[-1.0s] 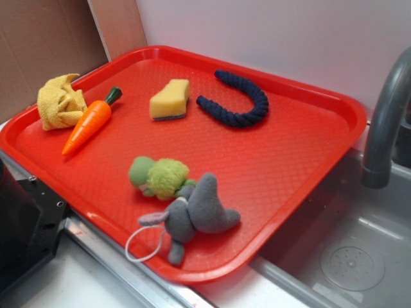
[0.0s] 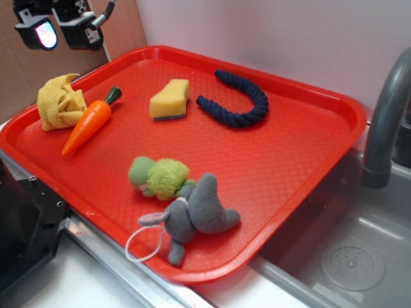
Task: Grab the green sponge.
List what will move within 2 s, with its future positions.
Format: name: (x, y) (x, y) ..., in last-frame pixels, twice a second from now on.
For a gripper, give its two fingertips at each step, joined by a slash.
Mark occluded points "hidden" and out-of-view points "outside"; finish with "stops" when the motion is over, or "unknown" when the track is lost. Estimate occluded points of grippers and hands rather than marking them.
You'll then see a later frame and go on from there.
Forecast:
yellow sponge with dark green scouring pad: (170, 100) (170, 100) (170, 100) (171, 101) (160, 98)
robot's right gripper: (56, 51)/(93, 51) (55, 50)/(92, 50) (120, 77)/(158, 80) (150, 98)/(188, 103) (157, 103)/(176, 108)

